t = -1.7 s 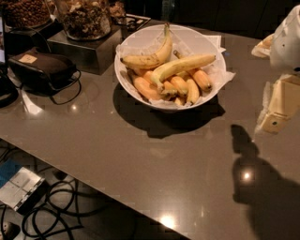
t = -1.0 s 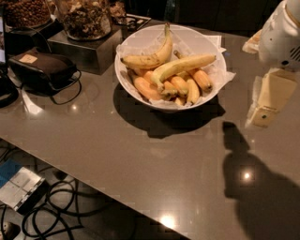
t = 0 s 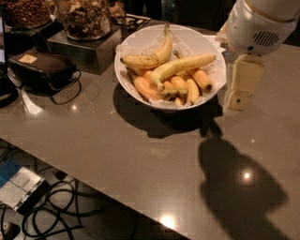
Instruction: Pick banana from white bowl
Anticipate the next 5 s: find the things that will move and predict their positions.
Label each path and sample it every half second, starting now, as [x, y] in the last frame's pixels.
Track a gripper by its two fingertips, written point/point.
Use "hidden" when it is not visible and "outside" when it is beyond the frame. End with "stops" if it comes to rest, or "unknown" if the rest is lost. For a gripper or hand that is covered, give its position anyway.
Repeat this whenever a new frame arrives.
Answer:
robot gripper: [230, 114]/[217, 39] [219, 103]/[211, 35] [214, 99]/[208, 33] [209, 96]/[202, 30] [202, 86]/[192, 27] [196, 76]/[184, 25] [191, 73]/[180, 29] [187, 70]/[176, 35] [181, 67]/[174, 45] [181, 70]/[172, 46] [181, 73]/[172, 49]

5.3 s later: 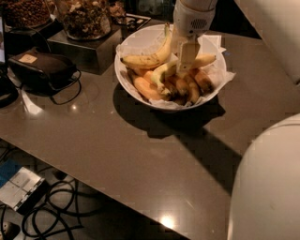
long yellow banana: [180, 67] [180, 67] [180, 67] [180, 67] [180, 67] [180, 67] [181, 70] [181, 73] [181, 73] [181, 67] [181, 65]
robot gripper: [181, 75]/[172, 51] [181, 76]/[172, 53] [180, 78]/[172, 55] [181, 81]/[171, 56] [182, 84]/[171, 57] [182, 86]/[171, 60] [182, 85]/[174, 65] [182, 84]/[176, 69] [180, 80]/[175, 68] [179, 73]/[174, 63] [179, 71]/[175, 61]

